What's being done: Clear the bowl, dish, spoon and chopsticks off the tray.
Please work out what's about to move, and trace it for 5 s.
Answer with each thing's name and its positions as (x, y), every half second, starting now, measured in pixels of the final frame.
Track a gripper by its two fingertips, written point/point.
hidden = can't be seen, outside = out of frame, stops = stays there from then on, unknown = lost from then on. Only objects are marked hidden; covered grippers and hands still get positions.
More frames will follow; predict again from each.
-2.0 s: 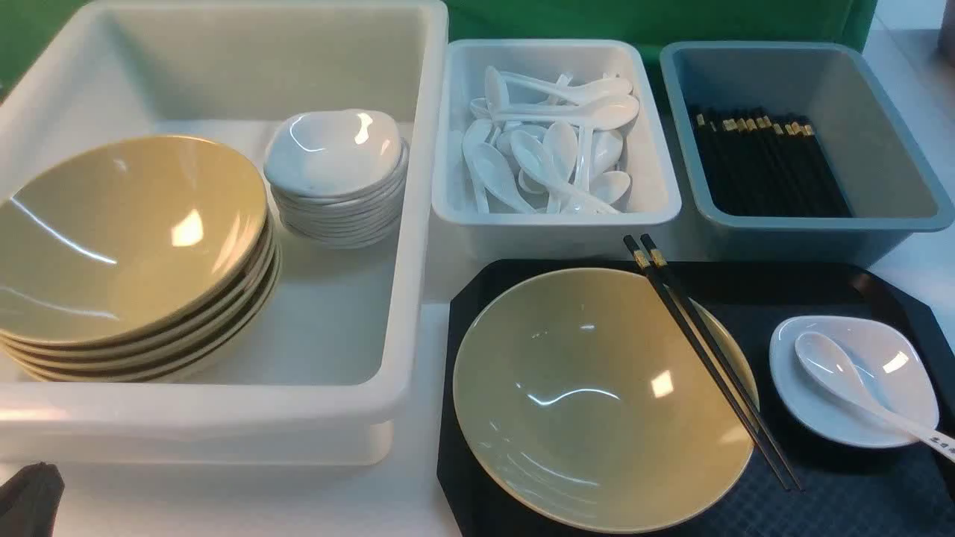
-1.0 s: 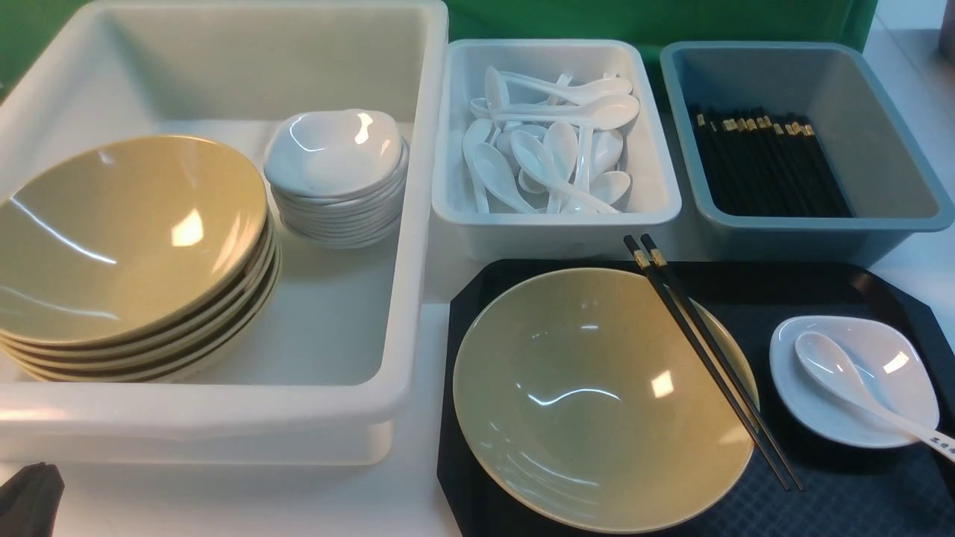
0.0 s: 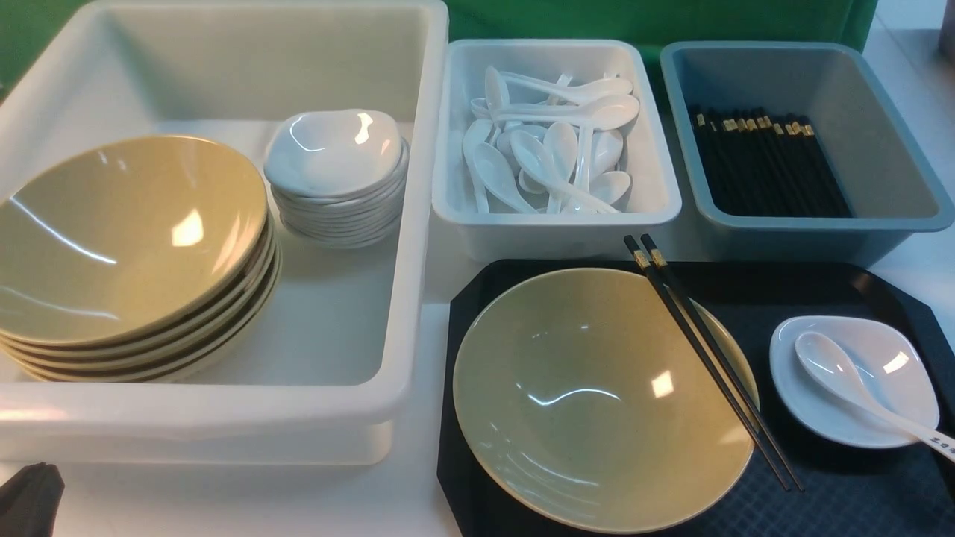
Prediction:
pair of black chopsticks: (712, 358) (712, 358) (712, 358) (712, 358) (712, 358) (711, 358) (708, 356) (705, 354) (713, 257) (816, 78) (768, 128)
robot's left gripper: (49, 482)/(49, 482) (91, 445)/(91, 445) (28, 390)/(28, 390) (35, 263)/(35, 263) (295, 356)/(295, 356) (447, 378)/(447, 378) (437, 389)/(437, 389) (429, 409)/(429, 409) (451, 385)/(451, 385) (701, 78)/(701, 78) (685, 37)/(685, 37)
robot's right gripper: outside outside outside outside (791, 308)/(795, 304) (684, 350)/(723, 318) (666, 369)/(713, 335) (679, 359)/(702, 344) (691, 258)/(707, 249) (794, 13)/(812, 11) (777, 55)/(824, 56)

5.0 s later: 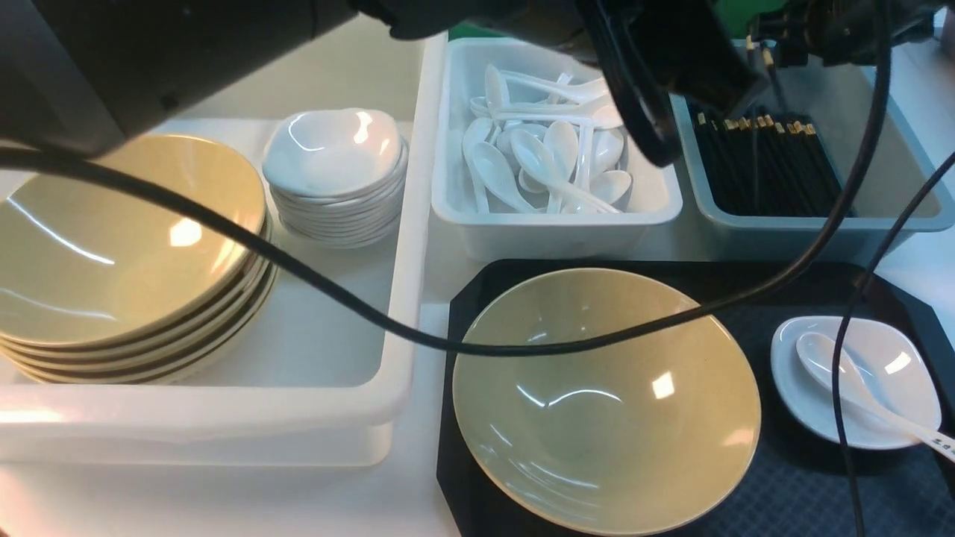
white soup spoon: (865, 391) (865, 391) (865, 391) (869, 392) (873, 392) (883, 283) (643, 42) (593, 105) (554, 155) stops
pair of black chopsticks: (768, 128) (770, 164) stops
robot's left gripper: (685, 37)/(685, 37) (654, 27)/(654, 27) (660, 209)/(660, 209) (722, 300)/(722, 300) (723, 301)/(723, 301) (437, 251)/(437, 251) (238, 313)/(238, 313) (268, 278)/(273, 281) (449, 207)/(497, 242) (514, 265)/(556, 303) (511, 284)/(549, 318)
robot's right gripper: (777, 55)/(824, 56) outside (934, 378)/outside (864, 408)/(922, 386) (839, 414)/(876, 402) (842, 291)/(875, 282) (605, 11)/(637, 4) (550, 20)/(611, 8) outside (918, 288)/(941, 272) outside

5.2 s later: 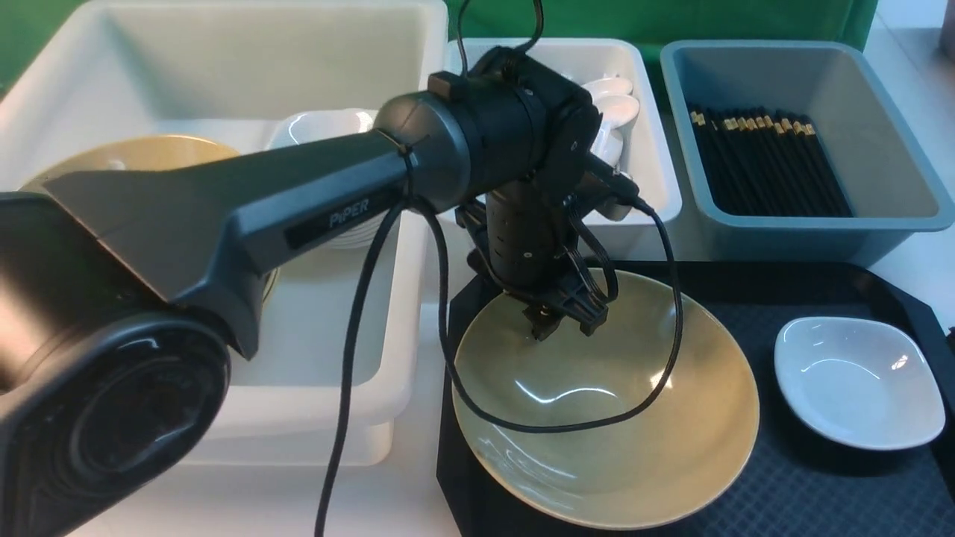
tan bowl: (604, 397) (592, 331) (209, 177) (114, 173) (116, 211) (116, 227) stops
small white dish: (859, 382) (859, 382) (859, 382) (859, 382) (859, 382) (859, 382) (859, 382) (859, 382) (867, 399) (655, 237) (388, 30)
robot's left gripper: (516, 303)/(543, 326) (548, 267)/(550, 269) outside outside outside (96, 97)/(169, 94) (585, 285)/(638, 316) (762, 344)/(815, 370) (790, 362)/(816, 373) (733, 186)/(735, 188) outside
robot's right gripper: outside (949, 338)/outside (699, 187)/(702, 183) (559, 289)/(561, 283) (562, 263)/(564, 256) (658, 219)/(662, 212) outside outside outside outside (698, 318)/(703, 308)

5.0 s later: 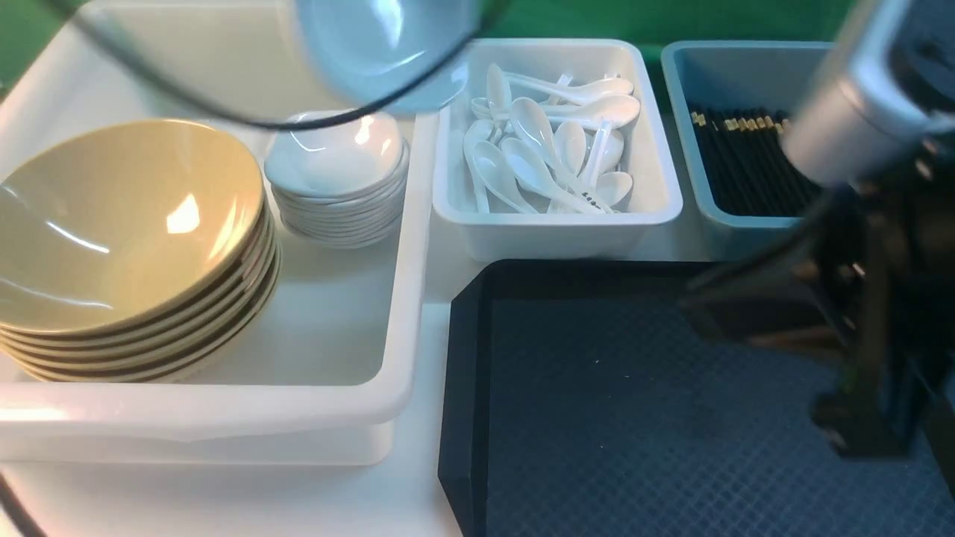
small white dish: (388, 30) (293, 71) (331, 136) (334, 148) stops
robot's left gripper: outside (237, 29)/(239, 29) (265, 103)/(290, 103) (220, 47)/(274, 54) (5, 31)/(5, 31) outside outside stops
robot's right gripper: (698, 318)/(703, 308) (672, 309)/(678, 298) (686, 336)/(692, 324) (692, 346)/(699, 333) (693, 265)/(702, 251) (722, 228)/(732, 213) (825, 345)/(835, 325) (817, 368)/(828, 346) outside outside outside

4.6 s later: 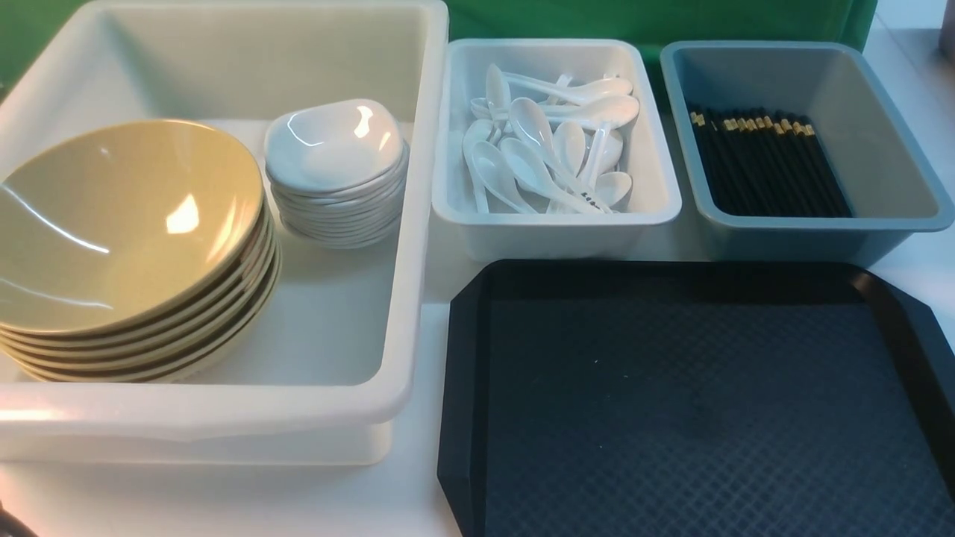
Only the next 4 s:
robot's left gripper: outside outside outside outside outside (55, 481)/(55, 481) stops

